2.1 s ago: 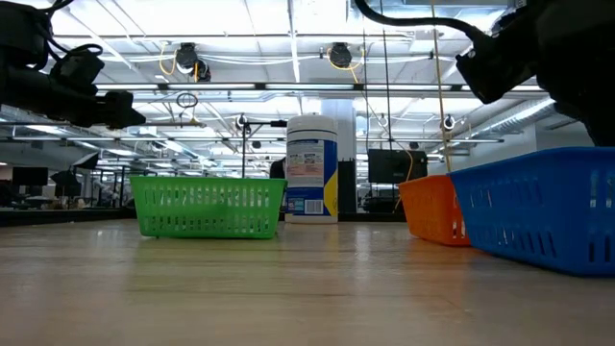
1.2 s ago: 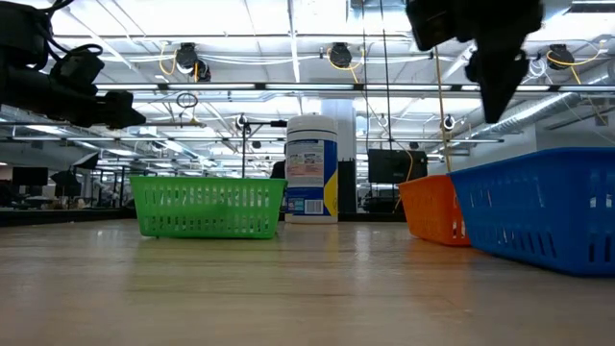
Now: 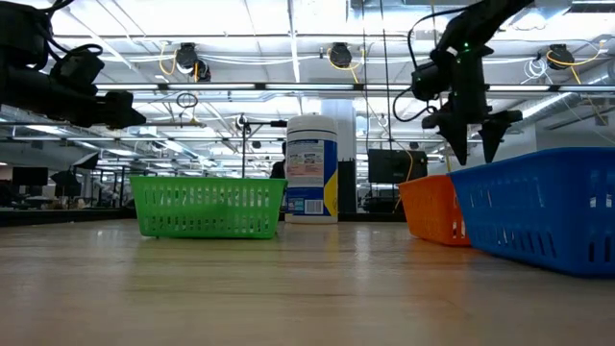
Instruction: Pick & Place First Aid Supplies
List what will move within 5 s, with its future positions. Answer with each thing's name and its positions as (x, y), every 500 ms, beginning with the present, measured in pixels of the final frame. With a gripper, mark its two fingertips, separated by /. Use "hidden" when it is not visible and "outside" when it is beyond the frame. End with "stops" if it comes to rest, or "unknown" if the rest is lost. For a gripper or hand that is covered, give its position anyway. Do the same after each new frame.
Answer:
robot's right gripper: (469, 159)/(491, 156) (481, 196)/(507, 192) (488, 216)/(510, 214) (500, 216)/(501, 216) (482, 211)/(497, 211) (490, 215)/(506, 213) (503, 223)/(511, 222) (505, 208)/(505, 208) (479, 162)/(479, 162) (481, 136)/(481, 136) (517, 102)/(517, 102)

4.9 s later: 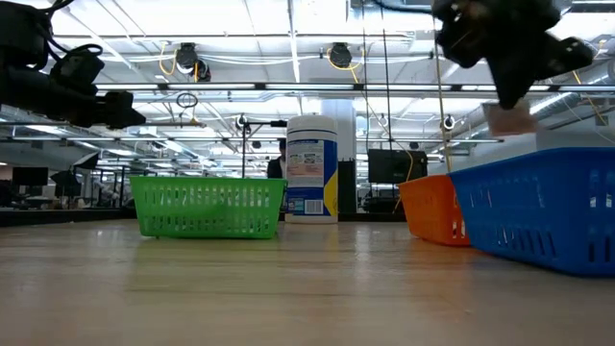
clear plastic packet: (509, 118) (571, 121) hidden hidden hidden hidden hidden hidden hidden hidden hidden
robot's right gripper: (507, 109)/(507, 109) (563, 100)/(563, 100) (588, 149)/(595, 156) (488, 105)/(504, 134) (417, 119)/(430, 133) (477, 162)/(489, 162) (486, 168)/(507, 166) (503, 204)/(531, 201) (515, 225)/(543, 222) (524, 227)/(525, 227) (499, 183)/(499, 183)

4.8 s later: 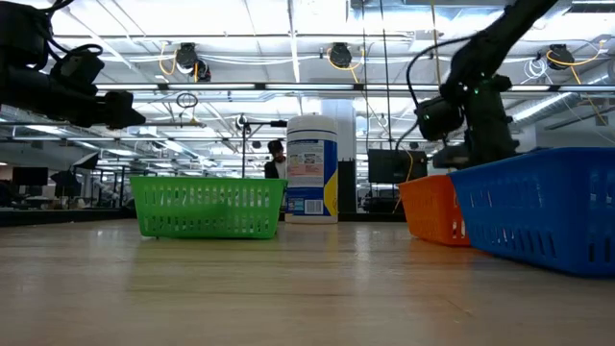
small pale packet: hidden (473, 166) (496, 143) hidden hidden hidden hidden hidden hidden hidden hidden
robot's right gripper: (515, 204)/(515, 204) (479, 158)/(479, 158) (496, 137)/(496, 137) (580, 84)/(580, 84) (601, 151)/(601, 151) (569, 141)/(565, 158) (485, 129)/(471, 153) (420, 162)/(433, 170) (425, 173)/(455, 174) (473, 184)/(508, 182) (538, 202)/(575, 204)

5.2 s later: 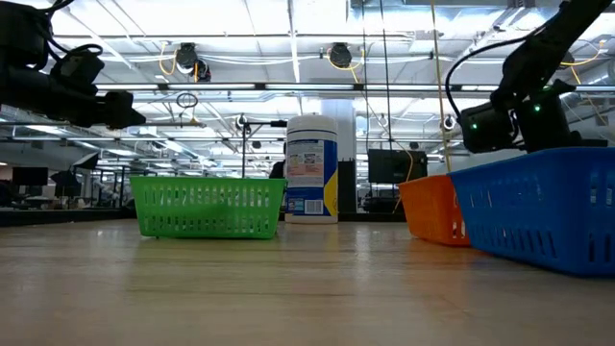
white gauze roll: hidden hidden hidden (461, 130) (466, 96) (555, 17) (570, 97) (580, 147) hidden hidden hidden
robot's right gripper: (556, 211)/(593, 214) (557, 217)/(569, 218) (490, 187)/(491, 187) (459, 137)/(459, 137) (469, 105)/(469, 105) (571, 38)/(571, 38) (575, 123)/(575, 123) (611, 158)/(579, 166) (492, 118)/(466, 141) (421, 138)/(431, 145) (436, 125)/(454, 128)

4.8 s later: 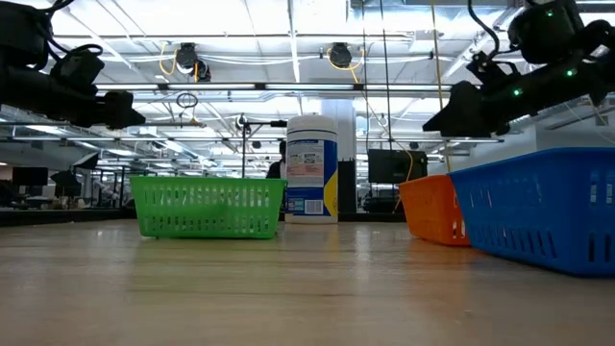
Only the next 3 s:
robot's right gripper: (424, 122)/(441, 127) (450, 129)/(470, 133) (459, 118)/(478, 124) (466, 93)/(485, 104) (470, 83)/(488, 95) stops

